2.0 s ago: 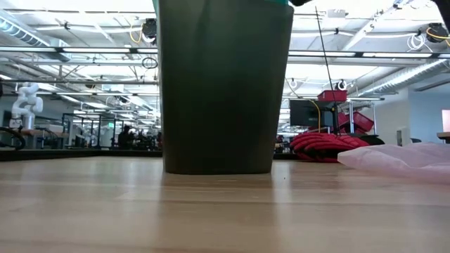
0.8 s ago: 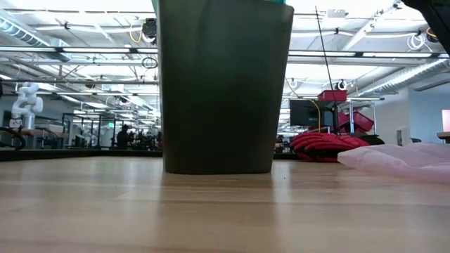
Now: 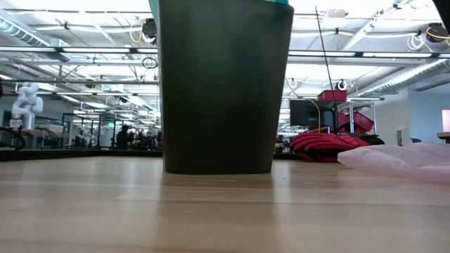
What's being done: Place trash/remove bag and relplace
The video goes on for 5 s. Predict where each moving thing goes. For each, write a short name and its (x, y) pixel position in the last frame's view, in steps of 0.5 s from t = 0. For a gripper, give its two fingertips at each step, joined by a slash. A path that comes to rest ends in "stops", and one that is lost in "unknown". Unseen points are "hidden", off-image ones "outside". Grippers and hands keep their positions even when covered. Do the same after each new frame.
robot's right gripper: outside/(245, 8) outside/(272, 11) (248, 4)/(251, 16) (246, 13)/(246, 13) outside/(263, 0) (261, 17)/(264, 30) (263, 23)/(263, 24) outside outside outside/(245, 3) outside

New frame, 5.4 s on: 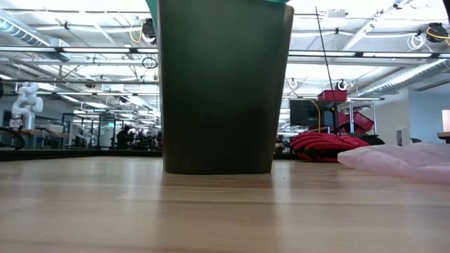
green trash bag: (217, 46) (217, 46) (220, 42) (225, 38) (224, 40) stops
robot's right gripper: outside outside outside outside outside outside outside outside outside/(245, 1) outside/(244, 1) (243, 1)/(245, 7)

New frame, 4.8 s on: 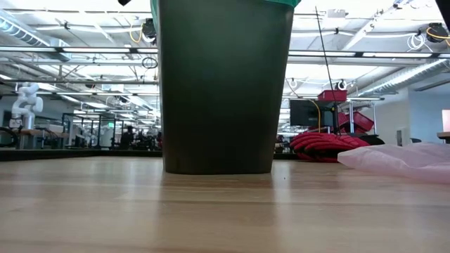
green trash bag: (222, 42) (221, 41) (213, 38) (210, 33) (210, 31) (210, 30) (213, 32) (217, 35) (217, 35) (217, 35) (212, 32)
robot's left gripper: outside outside outside (177, 6)/outside outside outside outside outside outside outside outside
robot's right gripper: outside/(248, 5) outside outside outside outside outside outside outside outside outside outside

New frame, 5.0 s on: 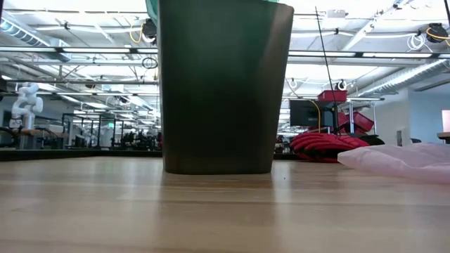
green trash bag: (212, 32) (211, 30) (211, 31) (211, 32) (211, 34) (210, 33) (209, 29) (208, 23) (209, 20) (210, 31) (211, 34)

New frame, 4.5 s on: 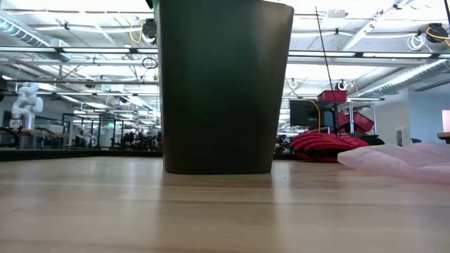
green trash bag: (210, 31) (211, 34) (213, 38) (213, 38) (213, 38) (213, 38) (213, 38) (212, 38) (209, 38) (203, 38) (201, 38)

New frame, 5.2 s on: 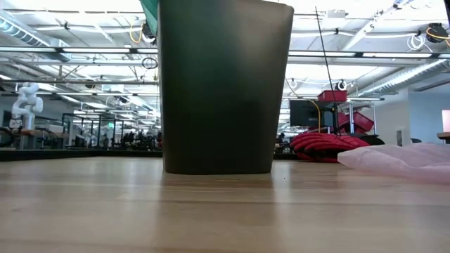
green trash bag: (200, 39) (200, 39) (199, 39) (199, 39) (199, 39) (198, 38) (198, 38) (198, 38) (198, 37) (196, 28) (194, 22)

